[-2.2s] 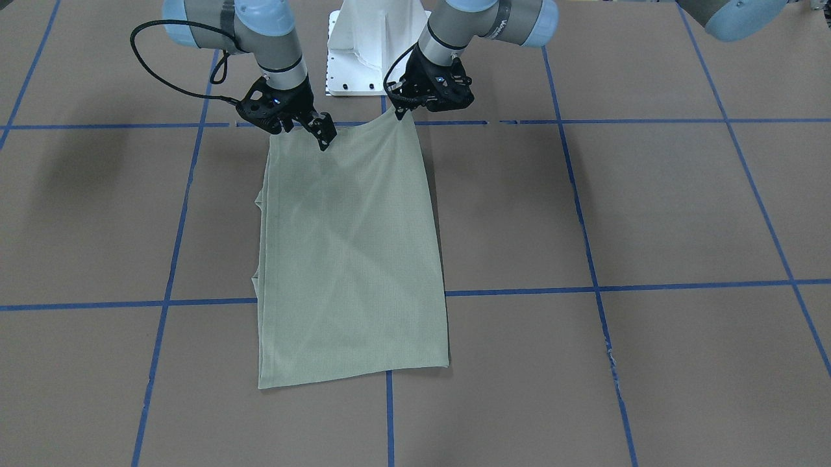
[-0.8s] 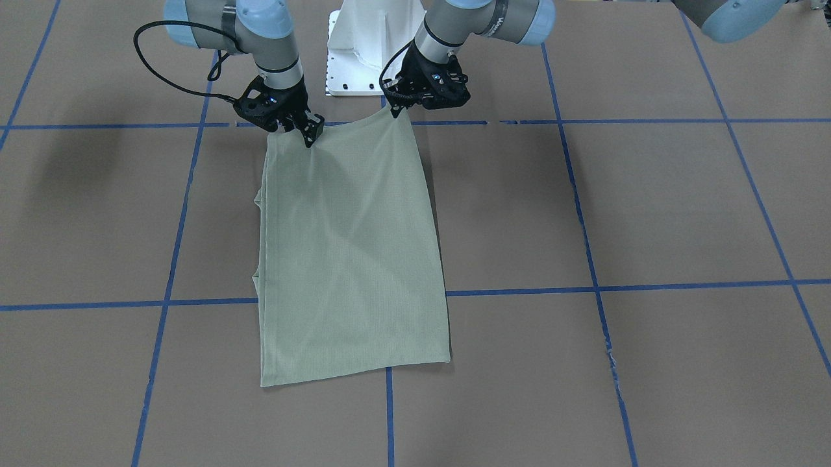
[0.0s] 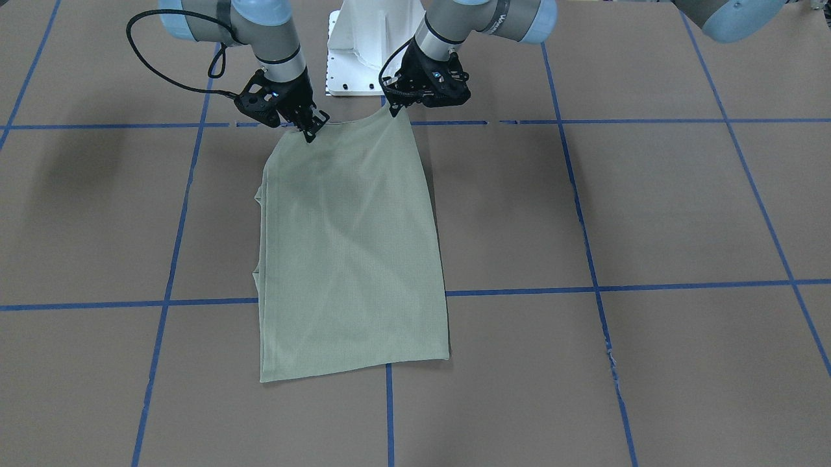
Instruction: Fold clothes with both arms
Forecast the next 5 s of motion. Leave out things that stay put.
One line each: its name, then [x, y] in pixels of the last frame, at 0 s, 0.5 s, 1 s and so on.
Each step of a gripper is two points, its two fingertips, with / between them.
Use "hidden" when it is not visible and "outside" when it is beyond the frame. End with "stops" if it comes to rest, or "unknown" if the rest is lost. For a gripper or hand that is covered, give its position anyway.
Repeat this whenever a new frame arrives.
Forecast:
pale green cloth: [349, 252] [351, 263] [353, 273] [354, 284] stops
robot's left gripper: [396, 111]/[393, 111] [395, 95]/[392, 95] [405, 132]/[402, 132] [412, 203]/[409, 203] [411, 253]/[408, 254] [434, 302]/[420, 308] [493, 327]/[452, 348] [597, 332]/[554, 347] [728, 320]/[681, 325] [800, 287]/[749, 286] [825, 247]/[770, 239]
robot's right gripper: [312, 140]/[309, 139] [300, 139]/[298, 137] [298, 180]/[296, 178] [304, 244]/[302, 243] [309, 288]/[307, 286] [295, 326]/[284, 316] [291, 360]/[255, 331] [293, 349]/[245, 330] [152, 341]/[90, 339] [13, 304]/outside outside

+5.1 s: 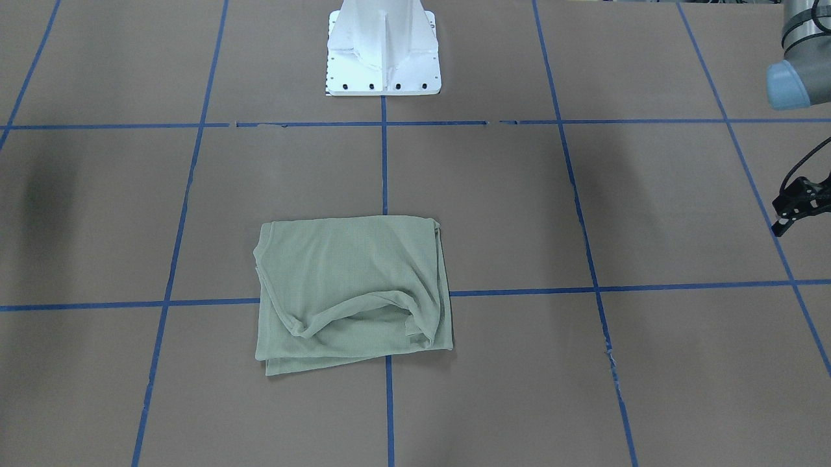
robot's left gripper: [829, 244]/[773, 236] outside/[782, 227] outside/[801, 243] outside/[806, 242] outside/[800, 222] outside outside stops

